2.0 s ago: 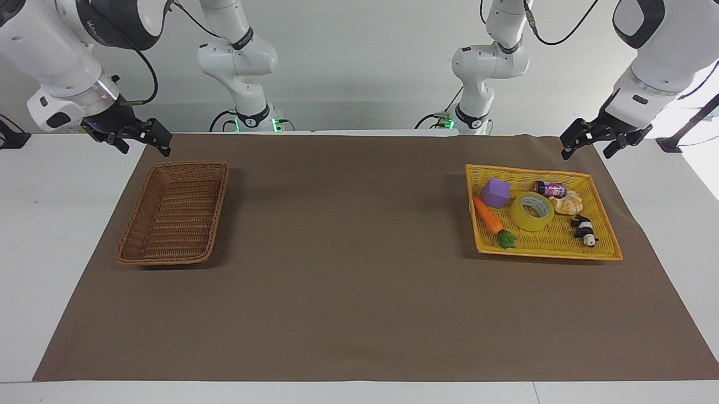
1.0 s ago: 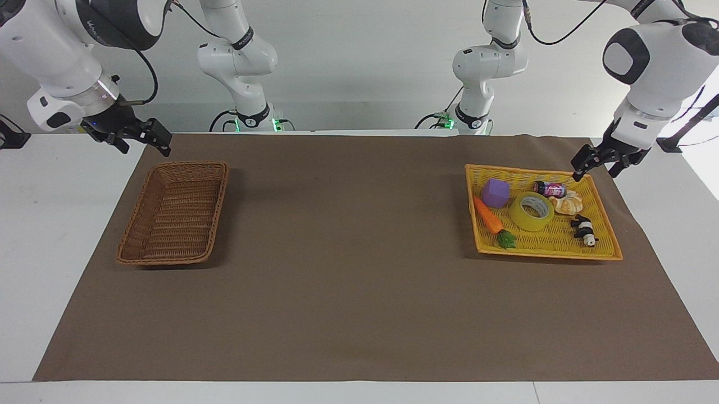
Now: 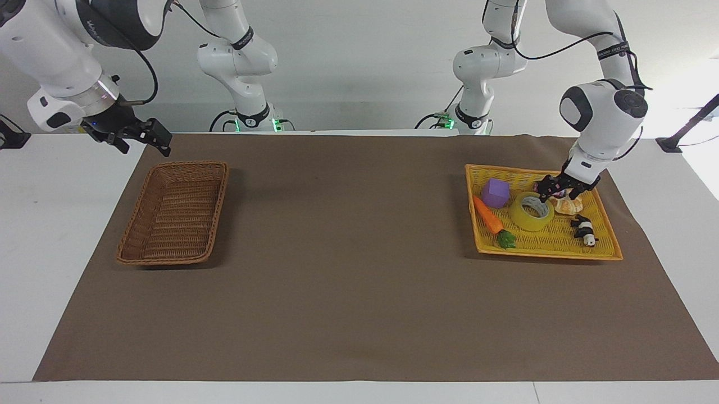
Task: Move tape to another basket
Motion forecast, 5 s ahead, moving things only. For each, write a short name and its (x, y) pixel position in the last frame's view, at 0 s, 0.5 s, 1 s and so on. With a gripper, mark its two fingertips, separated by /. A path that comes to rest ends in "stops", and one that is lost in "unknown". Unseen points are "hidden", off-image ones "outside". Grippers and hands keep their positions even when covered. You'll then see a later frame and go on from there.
yellow tape roll: (531, 211) (531, 211) (531, 211) (531, 209) (535, 208) (517, 210) (449, 206) (418, 196) (412, 195) stops
robot's left gripper: (544, 201)/(571, 198) (540, 205)/(558, 203) (539, 210)/(555, 208) (534, 212)/(545, 211) (552, 213)/(558, 213) (520, 220)/(528, 220) (457, 213)/(464, 214) (427, 204)/(435, 205) (421, 205)/(428, 206) stops
robot's right gripper: (128, 151)/(167, 153) (128, 151)/(167, 153) (128, 151)/(167, 153) (128, 151)/(167, 153) (128, 151)/(167, 153) (128, 151)/(167, 153) (128, 151)/(167, 153) (159, 156)/(196, 149) (246, 179)/(268, 161) (329, 191)/(344, 174) (369, 203)/(382, 188)

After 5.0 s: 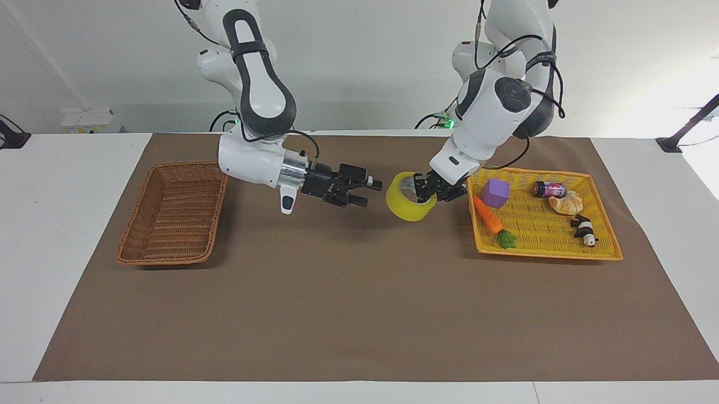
yellow tape roll: (410, 196) (408, 195) (407, 194) (407, 194) (406, 196) (382, 205) (284, 205) (205, 195) (191, 195) stops
robot's left gripper: (420, 205)/(428, 207) (417, 204)/(425, 205) (417, 204)/(424, 205) (416, 204)/(424, 205) (414, 198)/(434, 202) (525, 179)/(560, 181) (572, 182)/(609, 182) (571, 181)/(607, 181) (586, 174)/(622, 172) (572, 168)/(610, 167) (572, 169)/(610, 168)
robot's right gripper: (369, 204)/(383, 190) (382, 202)/(397, 187) (387, 201)/(400, 187) (391, 199)/(400, 189) (390, 201)/(399, 190) (372, 208)/(382, 198) (268, 213)/(274, 203) (172, 193)/(177, 183) (173, 198)/(179, 189) (172, 201)/(178, 192) (174, 203)/(180, 195)

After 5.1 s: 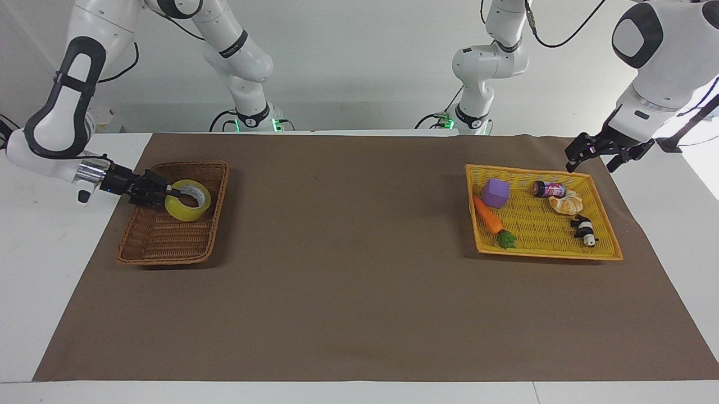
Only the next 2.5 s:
robot's right gripper: (174, 203)/(180, 195) (164, 212)/(180, 196) (145, 209)/(168, 189) (127, 182)/(163, 171) (124, 159)/(163, 156) (128, 159)/(169, 157)

